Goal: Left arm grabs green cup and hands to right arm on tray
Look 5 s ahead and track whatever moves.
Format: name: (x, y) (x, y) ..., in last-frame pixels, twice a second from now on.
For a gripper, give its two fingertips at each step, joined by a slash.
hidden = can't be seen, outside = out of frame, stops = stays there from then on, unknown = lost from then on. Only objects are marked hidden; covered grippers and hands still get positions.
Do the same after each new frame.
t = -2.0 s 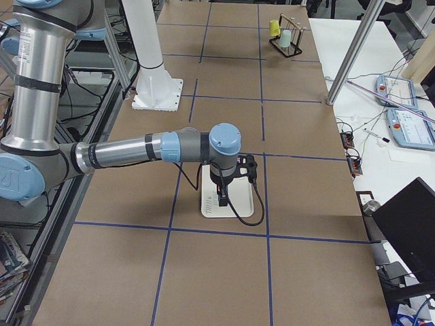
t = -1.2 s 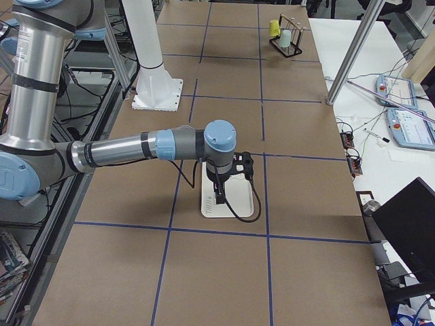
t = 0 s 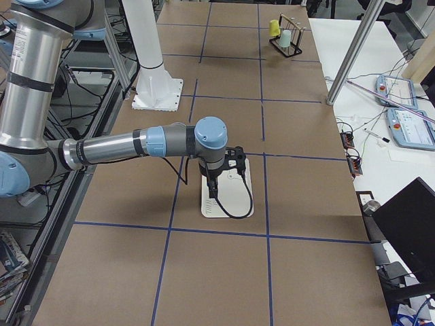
robot's left gripper: outside outside/(244, 4) (256, 11)/(255, 18) (269, 19)/(269, 26) (280, 25)/(281, 34) (282, 28)/(285, 36) (283, 30)/(286, 38) (283, 31)/(286, 39) (282, 31)/(285, 40) stops

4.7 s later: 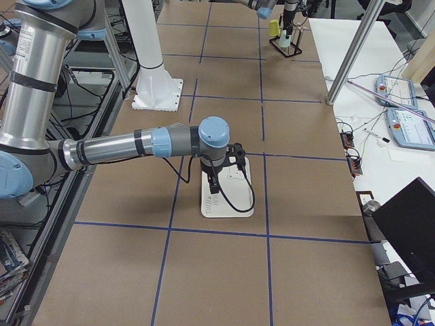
pale green cup: (285, 38) (285, 38) (283, 35) (280, 29) (276, 23) (267, 27) (254, 37) (242, 47) (231, 46) (221, 41) (215, 37)
robot's left gripper: (281, 33)/(284, 41) (281, 34)/(284, 41) (281, 32)/(283, 38) (278, 21)/(280, 26) (275, 14)/(277, 19) (259, 25)/(262, 28) (248, 41)/(250, 42) (237, 50)/(240, 47) (226, 47)/(229, 40) (214, 43)/(218, 33) (209, 41)/(213, 30)
robot's right gripper: (209, 168)/(213, 190) (209, 168)/(213, 190) (209, 168)/(213, 190) (209, 168)/(213, 189) (211, 165)/(215, 187) (221, 148)/(226, 167) (226, 124)/(231, 143) (228, 86)/(228, 105) (221, 61)/(221, 82) (208, 37)/(207, 57) (204, 27)/(202, 47)

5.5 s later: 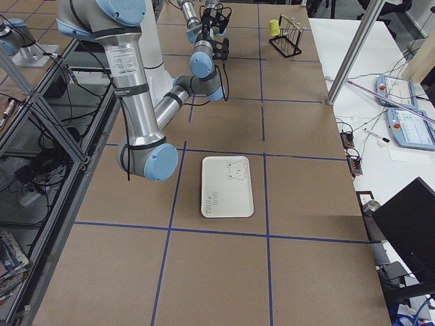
robot's left gripper: (202, 41)/(207, 30) (204, 41)/(209, 31) (201, 43)/(206, 32) (201, 43)/(206, 32) (201, 42)/(206, 32) (202, 42)/(209, 29) (203, 43)/(211, 26) (215, 44)/(223, 28) (234, 52)/(240, 41) (241, 55)/(246, 55) (239, 47)/(241, 54)
robot's right gripper: (207, 23)/(205, 43) (207, 21)/(205, 41) (208, 22)/(207, 41) (208, 27)/(208, 37) (208, 31)/(207, 33) (207, 32)/(207, 33) (208, 33)/(208, 34) (219, 54)/(219, 54) (238, 97)/(238, 97) (250, 135)/(250, 136) (237, 160)/(237, 161)

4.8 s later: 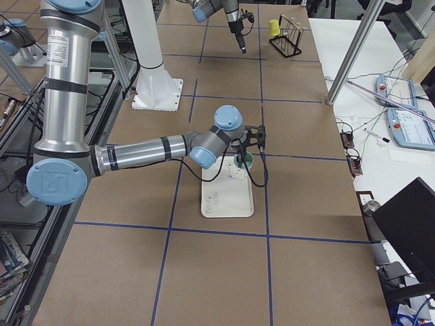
pale green cup: (243, 160) (231, 174) (229, 177) stops
robot's left gripper: (240, 51)/(243, 55) (239, 45)/(240, 52) (239, 44)/(240, 52) (239, 43)/(240, 51) (239, 43)/(240, 51) (241, 39)/(241, 48) (247, 26)/(245, 35) (249, 6)/(245, 14) outside outside/(240, 1) outside
robot's right gripper: (244, 153)/(244, 153) (228, 167)/(228, 168) (230, 172)/(230, 173) (229, 173)/(229, 173) (228, 167)/(229, 175) (232, 143)/(234, 159) (237, 138)/(239, 157) (232, 162)/(235, 183) (216, 180)/(219, 202) (211, 183)/(213, 205) (207, 188)/(208, 211)

